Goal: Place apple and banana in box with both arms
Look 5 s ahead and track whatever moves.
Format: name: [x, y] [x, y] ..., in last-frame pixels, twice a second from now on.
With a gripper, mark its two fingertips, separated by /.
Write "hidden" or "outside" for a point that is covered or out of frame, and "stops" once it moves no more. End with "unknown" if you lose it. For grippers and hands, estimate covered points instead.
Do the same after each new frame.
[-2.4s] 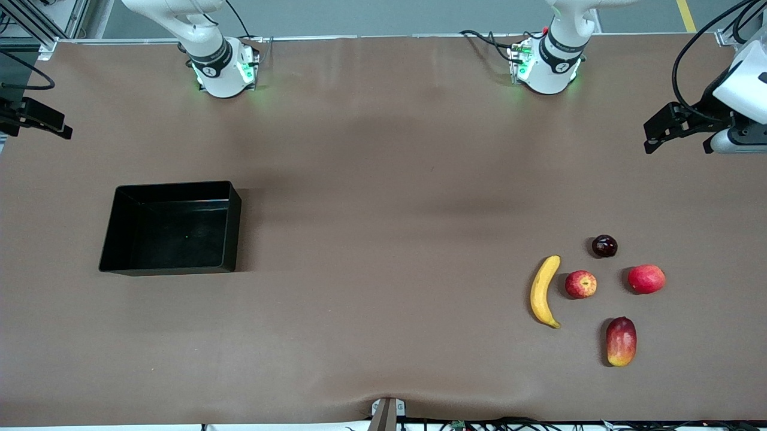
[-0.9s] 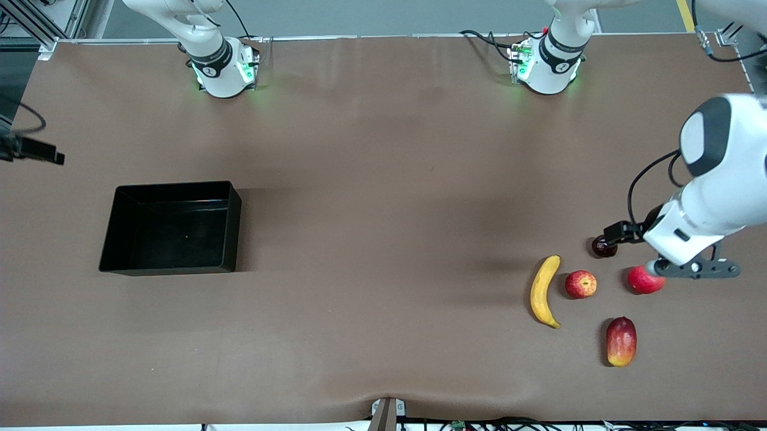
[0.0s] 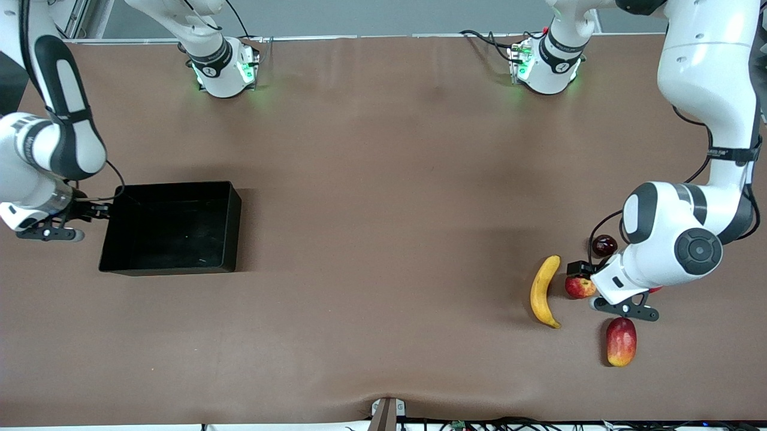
black box: [171, 227] [171, 227] [169, 224] [263, 233] [351, 238] [403, 232] stops
red-yellow apple: [581, 284] [581, 284] [580, 285] [583, 285] [586, 281] [579, 269] [545, 261] hidden [452, 232] [443, 228] [434, 224]
robot's left gripper: [571, 276]/[608, 283] [569, 283]/[603, 292] [566, 284]/[599, 293] [568, 283]/[592, 289] [580, 281]/[604, 286] [567, 267]/[593, 270] [526, 259]/[551, 260] [464, 240]/[489, 241] [430, 234]/[454, 233] [426, 232]/[449, 231] [422, 226]/[443, 226]
robot's right gripper: [89, 219]/[119, 220] [114, 225]/[118, 225] [108, 217]/[110, 217] [199, 227]/[201, 227] [293, 227]/[295, 227] [346, 220]/[348, 220] [327, 233]/[351, 236] [255, 245]/[290, 256] [137, 211]/[171, 231] [50, 160]/[90, 177] outside/[37, 129]

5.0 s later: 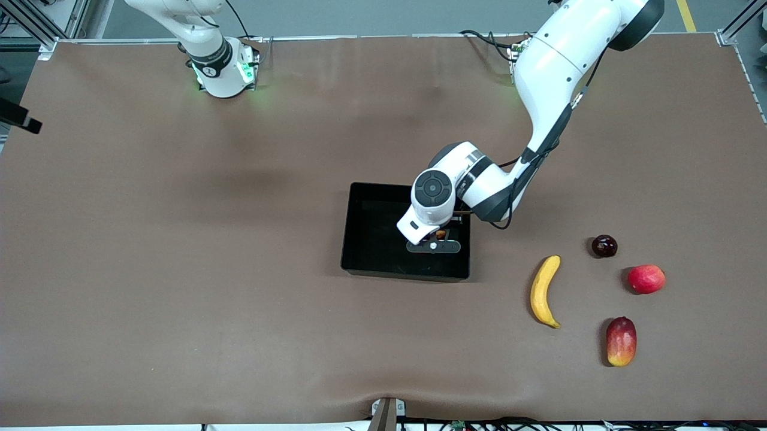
yellow banana: [543, 291] [543, 291] [543, 291] [543, 291] [543, 291] [543, 291] [549, 298] [534, 295] [468, 262] [409, 234] [391, 233]
robot's left gripper: [422, 226]/[443, 226] [416, 225]/[446, 225] [432, 244]/[468, 243] [509, 272]/[547, 276] [536, 294]/[570, 305] [526, 295]/[552, 301] [537, 300]/[550, 303] [520, 291]/[535, 295] [449, 259]/[464, 261] [389, 234]/[403, 235] [370, 231]/[383, 233]
robot's right gripper: outside/[39, 129] [20, 123]/[69, 128] [22, 124]/[72, 128] [16, 128]/[67, 131] [16, 135]/[67, 137] [25, 142]/[75, 144] [22, 139]/[72, 140] [18, 139]/[68, 139] [22, 138]/[72, 138] stops

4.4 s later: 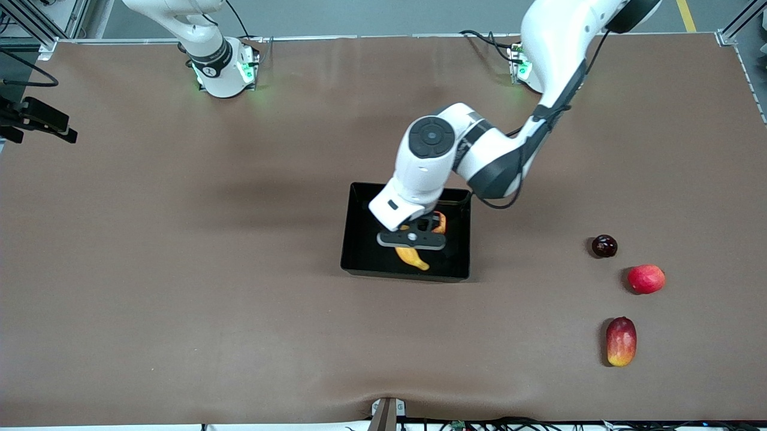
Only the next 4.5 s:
yellow banana: [411, 235] [393, 233] [382, 233] stops
robot's left gripper: [393, 235]/[408, 236] [370, 231]/[383, 232] [367, 235]/[380, 237] [370, 237]/[382, 239] [362, 242]/[394, 245] [448, 250]/[492, 244] [553, 230]/[600, 217] [612, 188]/[667, 180] [641, 155]/[698, 152] [628, 151]/[681, 150]

